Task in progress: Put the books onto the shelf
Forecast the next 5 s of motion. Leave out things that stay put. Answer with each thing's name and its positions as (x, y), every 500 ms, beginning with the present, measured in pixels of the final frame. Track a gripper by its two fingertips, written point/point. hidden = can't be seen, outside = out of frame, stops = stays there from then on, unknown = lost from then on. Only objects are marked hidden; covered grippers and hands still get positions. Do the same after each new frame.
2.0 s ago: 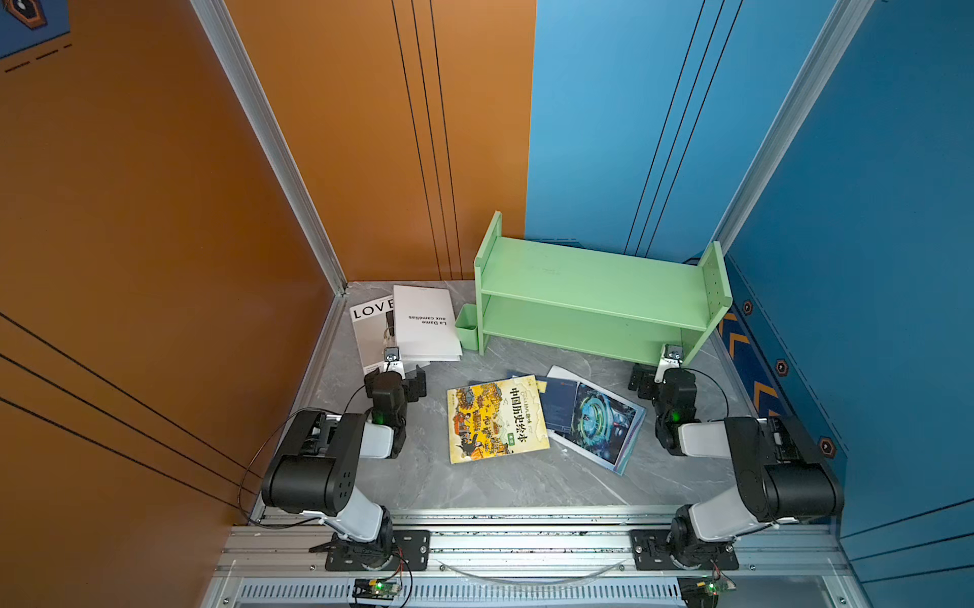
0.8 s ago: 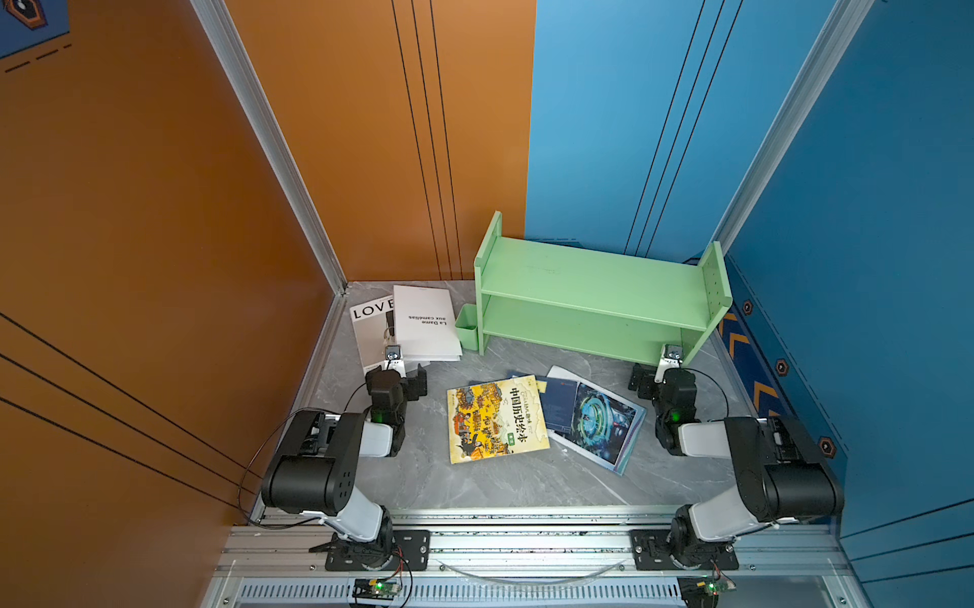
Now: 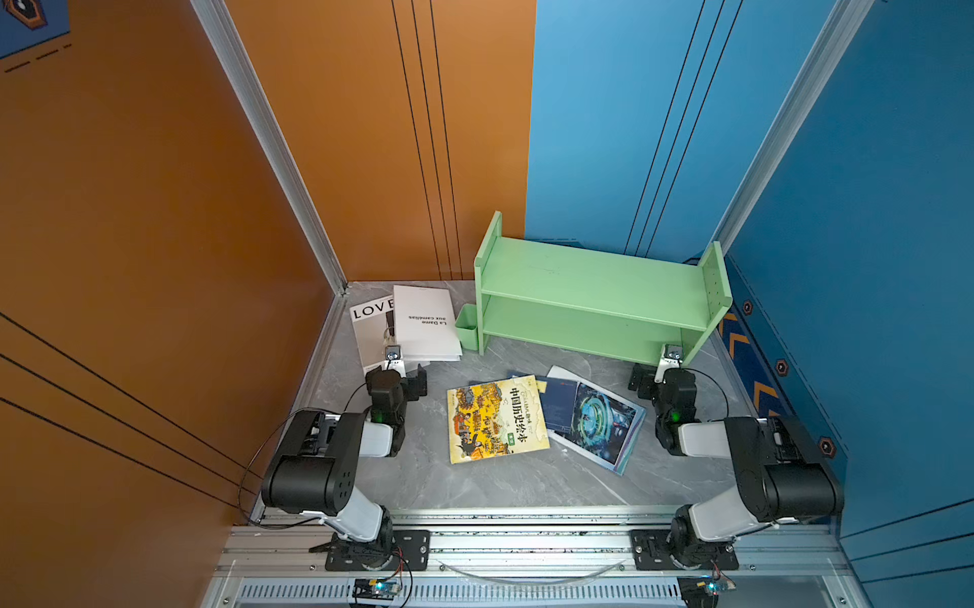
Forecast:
green shelf: (595, 298) (583, 287) (570, 286) (560, 284) (560, 284) (561, 283) (566, 277) (574, 271) stops
robot's left gripper: (383, 368)/(419, 367) (404, 341)/(444, 348) (421, 358)/(461, 359) (479, 370)/(515, 369) (490, 370)/(521, 361) (475, 374)/(504, 360) (468, 372)/(499, 359) (457, 364)/(490, 353) (449, 332)/(483, 324) (451, 318)/(484, 313) (461, 300)/(492, 296)
robot's right gripper: (637, 365)/(674, 370) (626, 357)/(665, 360) (610, 372)/(646, 382) (627, 389)/(659, 412) (599, 386)/(626, 406) (591, 360)/(620, 380) (598, 340)/(624, 360) (628, 320)/(648, 344) (628, 317)/(648, 341) (644, 320)/(666, 345) (659, 339)/(683, 367)

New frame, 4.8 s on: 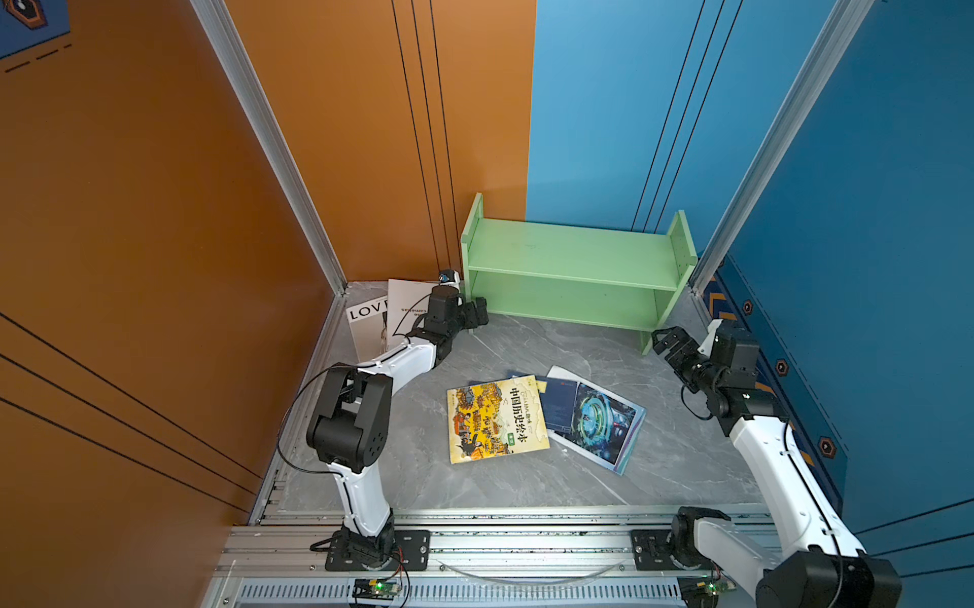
white book: (417, 316) (419, 316) (421, 316) (422, 316) (422, 316) (422, 316) (422, 316) (423, 316) (428, 314) (431, 311) (434, 302)
robot's left gripper: (455, 305)/(486, 301) (467, 297)/(497, 292) (484, 296)/(513, 293) (457, 308)/(491, 305) (388, 373)/(420, 354) (373, 386)/(392, 357) (381, 356)/(399, 331) (396, 339)/(411, 320) (409, 334)/(415, 327) (418, 329)/(425, 319) (426, 326)/(429, 322)
robot's right gripper: (654, 333)/(678, 361) (661, 343)/(685, 372) (659, 349)/(683, 378) (656, 349)/(679, 378) (600, 354)/(630, 374) (563, 349)/(593, 365) (565, 348)/(596, 364) (566, 347)/(597, 364) (569, 349)/(599, 366) (573, 345)/(604, 363) (579, 348)/(609, 367)

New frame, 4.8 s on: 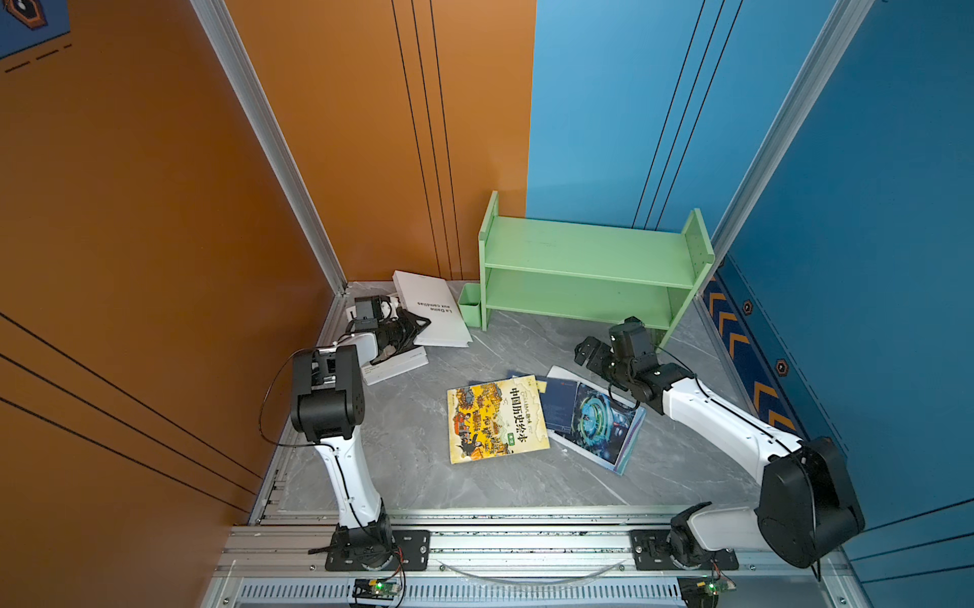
white book: (432, 309) (436, 292) (446, 279) (475, 281) (503, 284) (534, 289) (568, 302) (578, 307) (588, 312) (596, 309) (603, 303)
robot's left gripper: (426, 327)/(429, 321) (421, 318)/(425, 315) (431, 322)/(439, 322) (448, 344)/(457, 346) (471, 333)/(480, 336) (509, 328)/(516, 334) (534, 330)/(539, 337) (546, 331)/(550, 338) (553, 332)/(556, 339) (561, 332)/(564, 339) (565, 328)/(568, 334)
robot's right gripper: (577, 348)/(608, 367) (581, 348)/(611, 366) (576, 342)/(606, 359) (575, 329)/(603, 346) (582, 322)/(610, 339) (622, 278)/(638, 301) (643, 263)/(644, 290) (635, 289)/(641, 316) (634, 304)/(643, 326) (632, 305)/(639, 320) (643, 298)/(647, 311)

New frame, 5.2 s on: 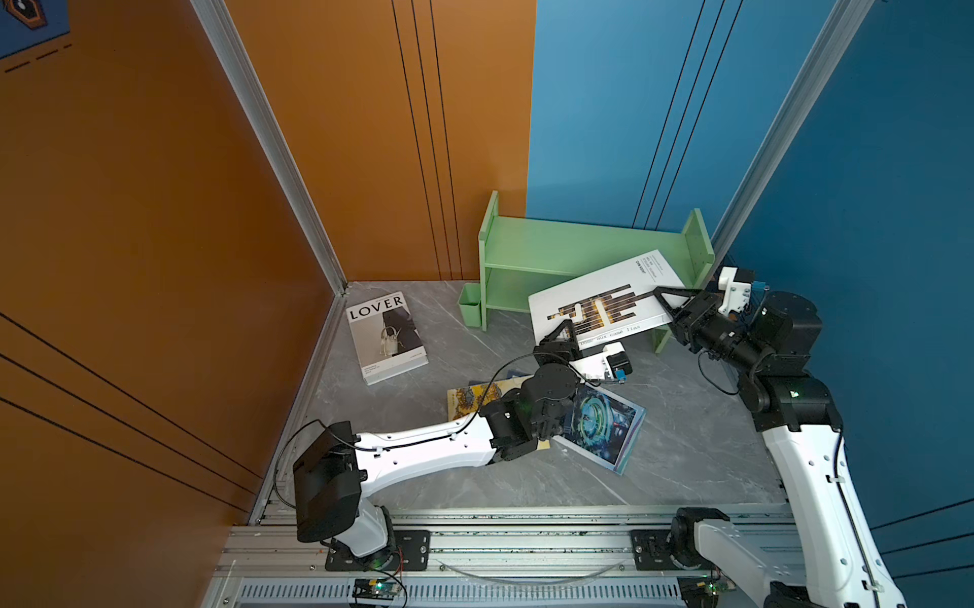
white book: (606, 301) (611, 294) (613, 283) (613, 272) (604, 274) (593, 271) (584, 270) (578, 269) (566, 264) (552, 252) (548, 246)
robot's left gripper: (570, 321)/(574, 332) (565, 309)/(574, 327) (549, 295)/(563, 315) (527, 279)/(547, 298) (470, 277)/(499, 288) (460, 295)/(482, 289) (507, 299)/(513, 286) (525, 298)/(528, 284) (524, 287)/(524, 280) (501, 270)/(501, 264) (502, 263)/(502, 256)
robot's right gripper: (655, 290)/(658, 302) (662, 280)/(663, 291) (667, 274)/(667, 285) (664, 274)/(663, 285) (652, 274)/(651, 285) (642, 272)/(640, 282) (630, 272)/(629, 282) (624, 274)/(622, 284) (618, 270)/(617, 288) (609, 269)/(620, 290) (596, 258)/(615, 273)

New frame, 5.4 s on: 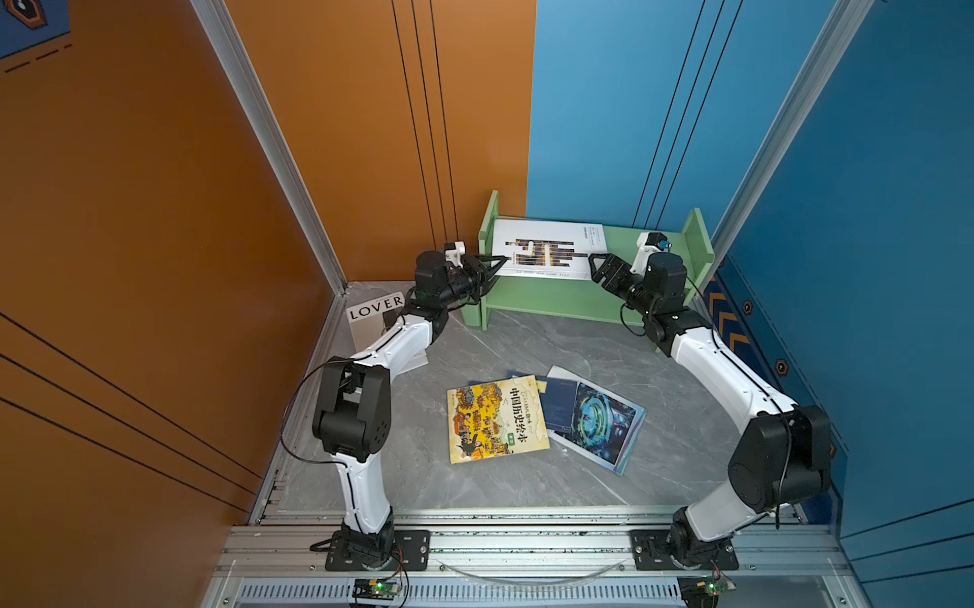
robot's left gripper: (504, 265)/(505, 258) (502, 269)/(505, 252) (485, 281)/(491, 254) (465, 287)/(489, 273) (458, 276)/(492, 281) (467, 268)/(499, 276) (465, 269)/(489, 273) (464, 262)/(482, 264) stops
robot's right gripper: (591, 257)/(614, 269) (584, 262)/(607, 273) (589, 264)/(614, 275) (588, 262)/(616, 274) (590, 252)/(618, 263) (578, 259)/(606, 269) (571, 258)/(599, 268) stops

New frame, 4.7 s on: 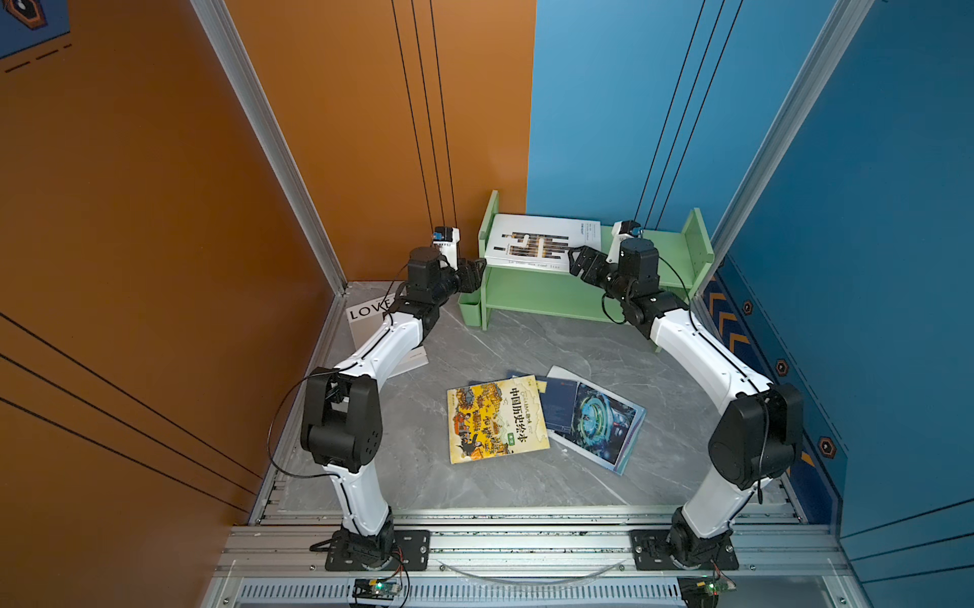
robot's left gripper: (466, 260)/(485, 261) (463, 261)/(486, 262) (431, 269)/(465, 268) (351, 321)/(381, 300) (342, 369)/(363, 340) (350, 376)/(368, 346) (356, 380)/(373, 351) (359, 380)/(376, 352) (372, 370)/(386, 343) (372, 368)/(386, 341) (366, 353)/(380, 328)
robot's right gripper: (570, 251)/(598, 263) (571, 251)/(599, 262) (588, 247)/(622, 258) (570, 293)/(608, 297) (500, 323)/(536, 320) (438, 347)/(469, 347) (419, 358)/(446, 358) (415, 347)/(442, 350) (407, 349)/(433, 353) (406, 346)/(433, 349) (420, 324)/(445, 330)

